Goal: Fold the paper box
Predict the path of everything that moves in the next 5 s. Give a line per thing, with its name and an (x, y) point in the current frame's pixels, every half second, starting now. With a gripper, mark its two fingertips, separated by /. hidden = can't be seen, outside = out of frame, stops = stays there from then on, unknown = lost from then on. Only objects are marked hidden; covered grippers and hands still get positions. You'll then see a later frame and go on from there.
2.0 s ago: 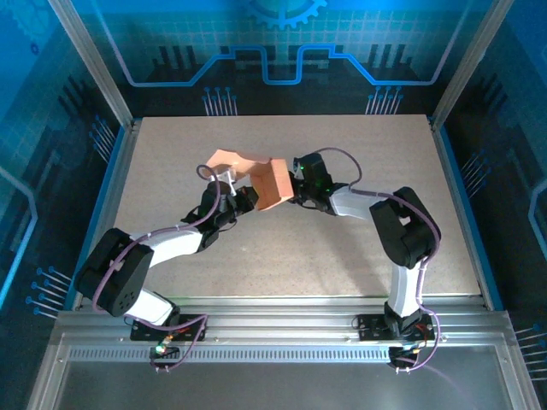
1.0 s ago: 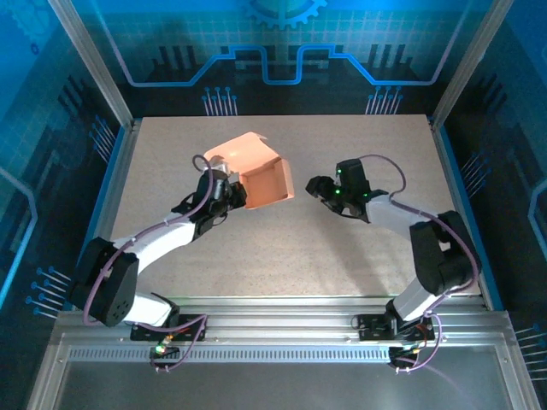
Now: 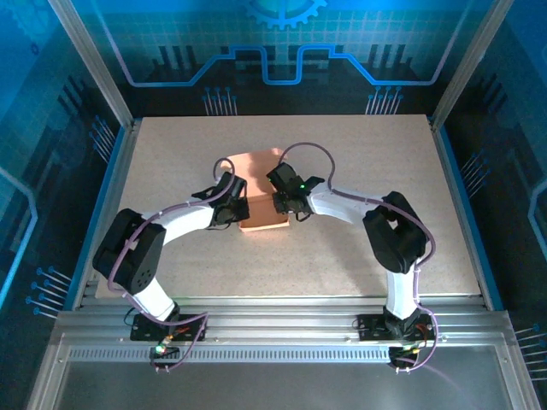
pink paper box: (259, 190) (265, 190) (271, 191) (272, 193) (272, 195) (271, 195) (271, 196) (272, 198) (273, 200) stops
robot's left gripper: (239, 212)/(240, 212) (242, 213)/(242, 213) (235, 210)/(253, 206) (220, 213)/(242, 206) (215, 211)/(238, 203) (214, 208)/(237, 199) (217, 209)/(240, 200) stops
robot's right gripper: (282, 203)/(292, 201) (289, 204)/(289, 204) (297, 202)/(298, 202) (297, 204)/(297, 204) (293, 209)/(304, 205) (293, 206)/(313, 200) (298, 215)/(303, 213) (302, 212)/(302, 212) (303, 217)/(309, 215) (300, 205)/(314, 203) (301, 216)/(310, 219)

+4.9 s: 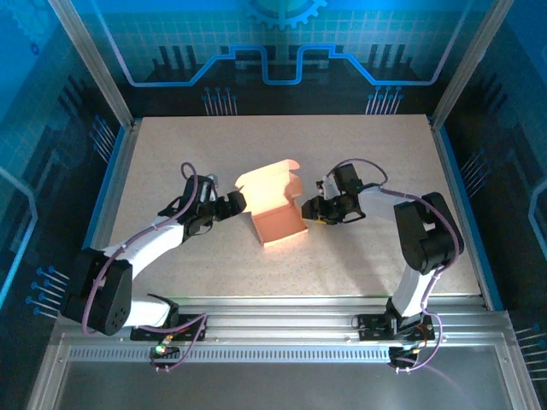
pink paper box: (272, 202) (271, 202) (271, 202) (271, 202) (267, 200) (273, 211) (271, 209) (270, 206) (269, 204) (278, 202) (284, 196)
robot's left gripper: (219, 210)/(241, 202) (219, 209)/(241, 201) (191, 202)/(211, 189) (216, 175)/(228, 167) (260, 189)/(267, 186) (264, 198)/(269, 195) (254, 192)/(261, 186) (214, 199)/(228, 187) (229, 238)/(233, 234) (249, 230)/(252, 228) (248, 210)/(253, 207)
robot's right gripper: (302, 216)/(312, 219) (304, 222)/(315, 225) (314, 234)/(325, 236) (306, 237)/(310, 237) (300, 232)/(304, 234) (297, 215)/(300, 216) (305, 210)/(313, 213) (305, 179)/(312, 180) (300, 190)/(305, 191) (300, 206)/(304, 207) (311, 214)/(317, 215)

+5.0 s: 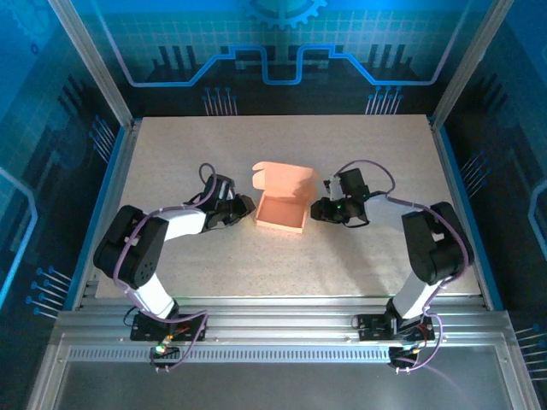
robot's left gripper: (248, 210)/(253, 207) (234, 199)/(249, 198) (250, 173)/(263, 182) (248, 167)/(260, 175) (250, 164)/(261, 171) (257, 169)/(266, 177) (239, 157)/(251, 170) (264, 155)/(270, 167) (267, 167)/(269, 173) (270, 170)/(270, 170) (272, 169)/(272, 169)
robot's right gripper: (311, 214)/(318, 215) (315, 199)/(328, 197) (309, 179)/(325, 172) (305, 180)/(315, 174) (310, 184)/(313, 183) (311, 183)/(312, 183) (312, 187)/(312, 187) (318, 187)/(318, 187) (317, 187)/(318, 187) (318, 187)/(318, 187) (319, 183)/(320, 183)

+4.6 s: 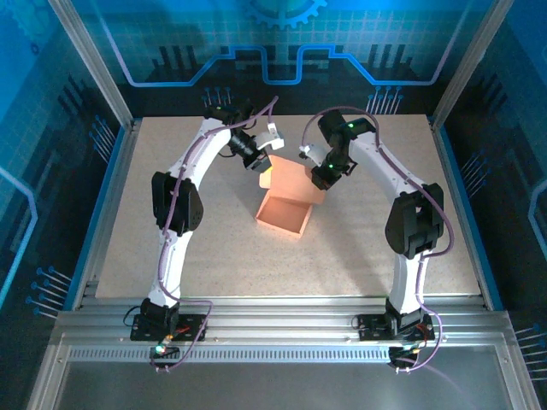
pink paper box: (289, 196) (291, 190) (292, 185) (293, 183) (294, 187) (294, 192) (293, 194) (293, 196) (293, 196) (293, 197) (292, 203)
robot's left gripper: (270, 170)/(270, 170) (271, 167)/(271, 167) (271, 159)/(271, 159) (270, 162)/(270, 162) (272, 167)/(273, 167) (273, 172)/(273, 172) (273, 173)/(273, 173) (273, 175)/(273, 175) (271, 179)/(271, 179) (271, 186)/(272, 186) (271, 190)/(271, 190)
robot's right gripper: (318, 186)/(318, 186) (318, 181)/(319, 181) (317, 173)/(317, 173) (317, 167)/(318, 167) (319, 174)/(319, 174) (319, 177)/(319, 177) (318, 182)/(319, 182) (316, 184)/(317, 184) (315, 190)/(316, 190) (316, 196)/(317, 196) (315, 202)/(316, 202)

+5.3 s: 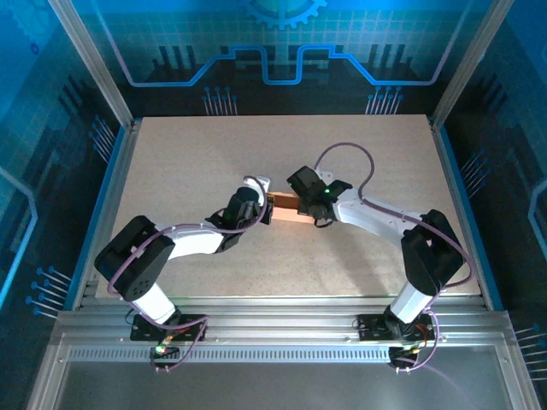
robot's left gripper: (269, 197)/(270, 197) (268, 206)/(268, 206) (265, 215)/(266, 215) (265, 214)/(265, 214) (266, 212)/(266, 212) (266, 212)/(267, 212) (265, 211)/(270, 213) (259, 210)/(283, 224) (269, 223)/(289, 241) (264, 220)/(281, 239) (258, 198)/(279, 206)
robot's right gripper: (315, 204)/(316, 204) (313, 213)/(314, 213) (311, 218)/(312, 218) (302, 216)/(316, 216) (300, 233)/(328, 228) (311, 190)/(340, 188) (293, 197)/(317, 198) (296, 195)/(318, 198) (295, 195)/(317, 199) (294, 195)/(315, 199) (302, 201)/(325, 204)

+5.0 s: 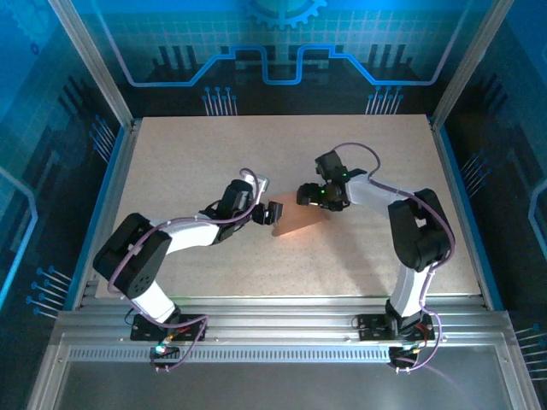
pink paper box: (297, 212) (297, 213) (297, 213) (297, 212) (295, 204) (291, 199) (288, 195) (288, 191) (288, 187) (291, 183) (299, 180)
robot's left gripper: (258, 198)/(279, 206) (261, 204)/(277, 209) (262, 199)/(281, 204) (267, 201)/(279, 202) (268, 197)/(277, 196) (267, 196)/(274, 193) (265, 195)/(270, 192) (263, 194)/(268, 191) (258, 195)/(267, 190) (247, 177)/(267, 182) (273, 185)/(290, 208)
robot's right gripper: (302, 201)/(325, 204) (301, 205)/(321, 209) (306, 205)/(329, 212) (310, 211)/(329, 221) (310, 210)/(328, 220) (302, 204)/(318, 219) (293, 192)/(307, 210) (289, 186)/(299, 199) (288, 185)/(293, 192) (292, 184)/(297, 192) (301, 175)/(306, 184)

